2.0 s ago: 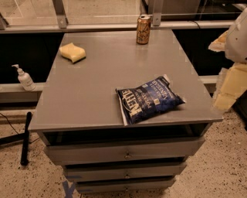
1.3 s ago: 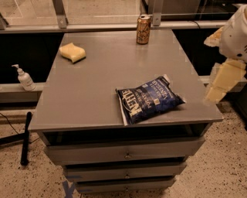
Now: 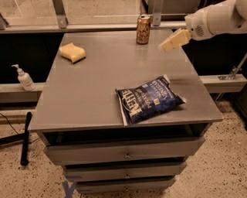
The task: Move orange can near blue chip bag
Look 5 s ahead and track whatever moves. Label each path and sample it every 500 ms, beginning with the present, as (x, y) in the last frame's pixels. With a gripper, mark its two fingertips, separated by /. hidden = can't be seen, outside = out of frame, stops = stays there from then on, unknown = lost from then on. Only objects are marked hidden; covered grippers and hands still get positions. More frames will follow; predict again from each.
robot gripper with yellow fingers: (160, 48)/(185, 19) (151, 41)/(179, 17) (150, 40)/(178, 16) (147, 40)/(174, 15) (141, 41)/(166, 17) (138, 41)/(161, 18) (137, 39)/(161, 17) (136, 38)/(159, 17) (134, 37)/(156, 18) (132, 36)/(152, 20) (134, 33)/(147, 22)

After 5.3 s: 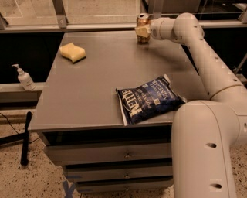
orange can: (143, 28) (146, 25) (147, 25) (149, 28) (152, 33) (154, 41) (162, 46) (166, 53) (168, 62) (171, 63) (172, 63)
robot gripper with yellow fingers: (136, 31)/(144, 24) (138, 28)/(146, 21) (140, 27)/(147, 20) (142, 30)/(149, 23) (145, 36)/(151, 28) (147, 44)/(153, 35) (154, 48)/(160, 39) (159, 55)/(165, 46) (161, 64)/(167, 54) (164, 66)/(170, 56) (166, 68)/(172, 56)

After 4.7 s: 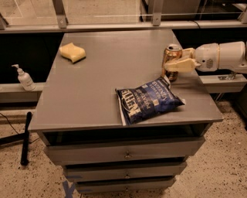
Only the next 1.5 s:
orange can: (171, 63) (173, 64) (174, 66) (175, 67)
robot gripper with yellow fingers: (165, 67)/(171, 56) (166, 68)/(172, 57) (169, 73)/(173, 56) (171, 79)/(173, 55)

